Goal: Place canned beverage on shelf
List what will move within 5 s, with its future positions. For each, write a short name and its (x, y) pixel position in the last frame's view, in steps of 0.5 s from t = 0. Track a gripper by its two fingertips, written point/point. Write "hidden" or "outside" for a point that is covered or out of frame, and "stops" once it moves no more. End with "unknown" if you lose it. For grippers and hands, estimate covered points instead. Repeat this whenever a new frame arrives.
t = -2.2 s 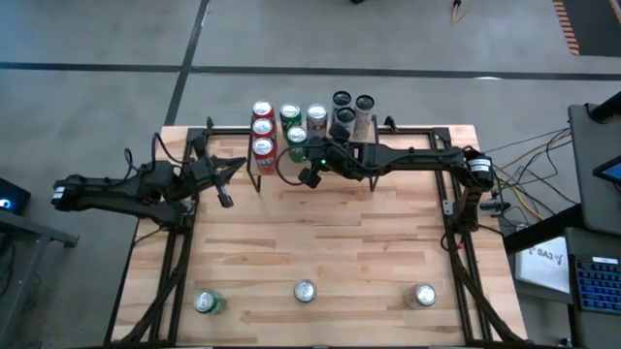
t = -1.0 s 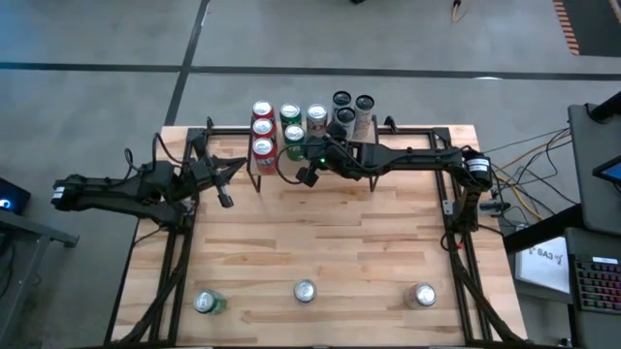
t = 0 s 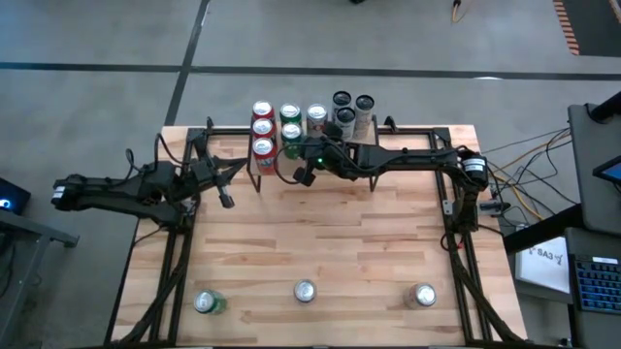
robot's right gripper: (301, 146)/(301, 145) (300, 145)/(300, 145) (300, 145)/(300, 145) (300, 145)/(300, 145) (299, 145)/(299, 145) (300, 145)/(300, 145) (302, 146)/(302, 146) (295, 158)/(295, 158) (292, 151)/(292, 151) (294, 146)/(294, 146) (294, 144)/(294, 144)

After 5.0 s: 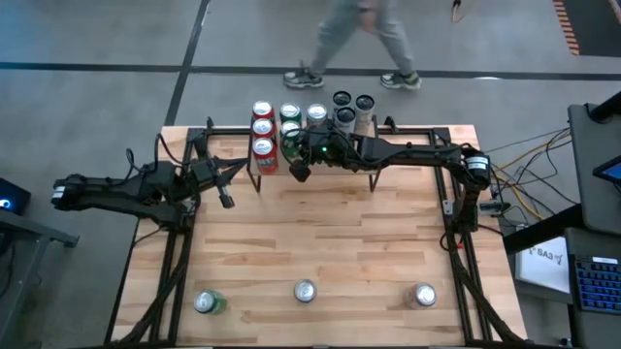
robot's left gripper: (247, 159)/(247, 159) (246, 157)/(246, 157) (250, 167)/(250, 167) (272, 186)/(272, 186) (285, 199)/(285, 199) (290, 190)/(290, 190) (289, 185)/(289, 185) (291, 161)/(291, 161) stops
robot's right gripper: (294, 144)/(294, 144) (299, 156)/(299, 155) (323, 184)/(323, 184) (348, 214)/(348, 214) (365, 219)/(365, 219) (356, 157)/(356, 157) (348, 119)/(348, 119) stops

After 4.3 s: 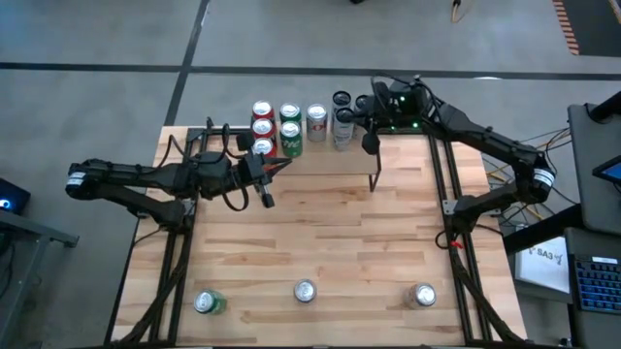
robot's left gripper: (291, 159)/(291, 159) (291, 159)/(291, 159) (291, 159)/(291, 159) (291, 158)/(291, 158) (292, 160)/(292, 160) (274, 158)/(274, 158) (263, 159)/(263, 159) stops

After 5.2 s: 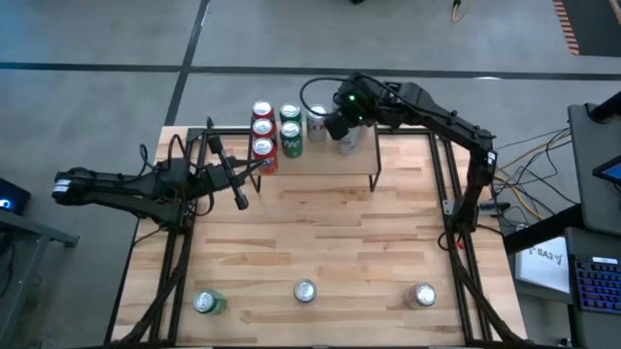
robot's right gripper: (342, 111)/(342, 111) (340, 114)/(340, 114) (336, 120)/(336, 120) (346, 107)/(346, 107) (344, 113)/(344, 113) (341, 116)/(341, 116) (345, 113)/(345, 113) (362, 117)/(362, 117) (360, 121)/(360, 121) (359, 126)/(359, 126) (356, 128)/(356, 128)

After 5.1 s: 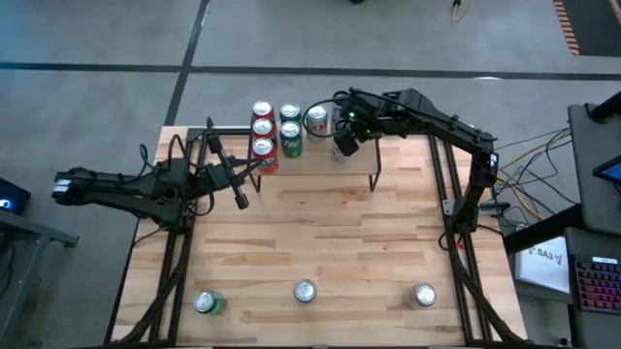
robot's right gripper: (355, 129)/(355, 129) (350, 119)/(350, 119) (333, 118)/(333, 118) (335, 125)/(335, 125) (333, 130)/(333, 130) (344, 127)/(344, 127) (345, 130)/(345, 130) (345, 132)/(345, 132) (344, 126)/(344, 126) (340, 110)/(340, 110) (338, 116)/(338, 116)

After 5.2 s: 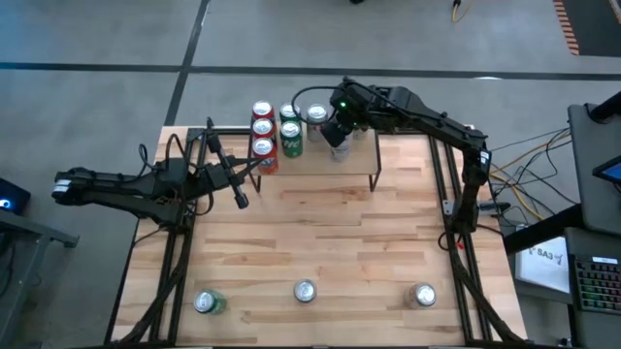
tall white can with black top: (363, 116) (363, 116) (363, 116) (363, 116) (363, 116) (363, 116) (363, 116) (363, 117) (363, 119) (363, 124) (364, 131)
robot's right gripper: (339, 117)/(339, 117) (338, 121)/(338, 121) (339, 124)/(339, 124) (341, 124)/(341, 124) (341, 107)/(341, 107) (360, 86)/(360, 86) (358, 89)/(358, 89) (361, 93)/(361, 93) (359, 96)/(359, 96) (359, 101)/(359, 101) (356, 107)/(356, 107)

